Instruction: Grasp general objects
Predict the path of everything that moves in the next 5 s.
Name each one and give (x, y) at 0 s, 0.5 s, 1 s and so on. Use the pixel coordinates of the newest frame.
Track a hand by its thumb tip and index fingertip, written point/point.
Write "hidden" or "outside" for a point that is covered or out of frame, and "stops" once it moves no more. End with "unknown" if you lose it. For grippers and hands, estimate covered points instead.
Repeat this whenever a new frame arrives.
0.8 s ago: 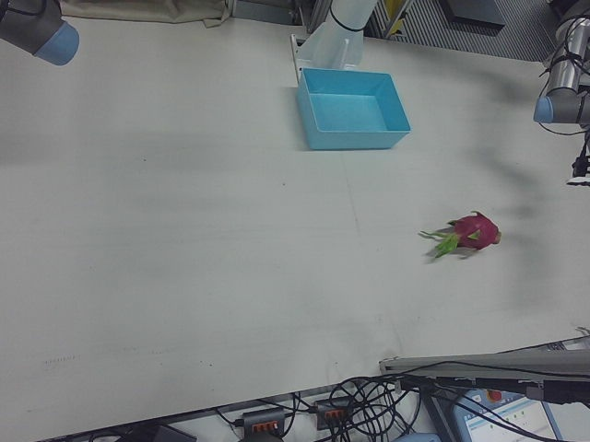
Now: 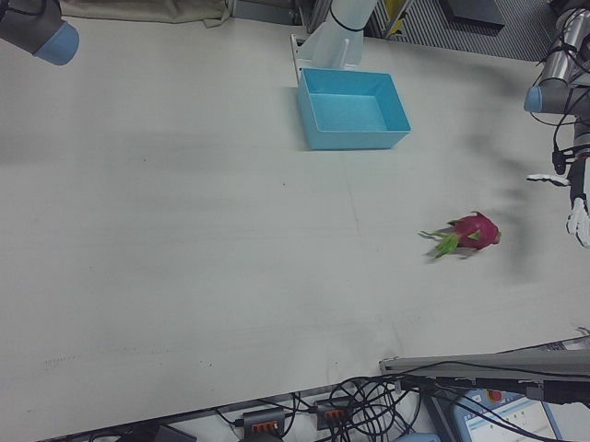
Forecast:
pink dragon fruit with green leaves: (468, 234) (468, 234) (467, 234) (464, 234) (461, 235) (457, 235) (454, 234) stops
white five-fingered robot hand: (527, 178)/(570, 231) (491, 186)/(524, 238) (464, 192)/(490, 243) (454, 194)/(476, 243) (444, 195)/(462, 242) (438, 196)/(454, 243) (435, 195)/(450, 246) (436, 201)/(450, 249) (438, 208)/(451, 253) (436, 208)/(450, 249) (434, 206)/(449, 244)

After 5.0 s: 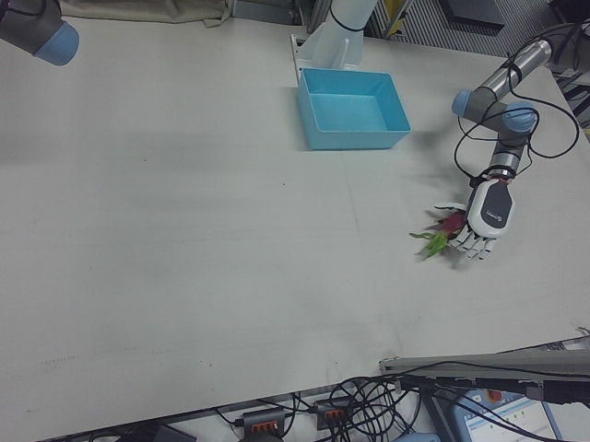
pink dragon fruit with green leaves: (454, 230) (451, 223) (448, 217) (446, 198) (443, 169) (440, 140) (428, 114) (406, 93) (385, 71) (382, 64) (383, 60)
white five-fingered robot hand: (434, 206)/(449, 244) (439, 208)/(447, 236) (444, 209)/(445, 229) (445, 194)/(441, 209) (444, 166)/(436, 179) (443, 138)/(431, 149) (431, 113)/(418, 123) (408, 90)/(395, 100) (384, 68)/(373, 77) (389, 51)/(371, 67) (400, 34)/(373, 60)

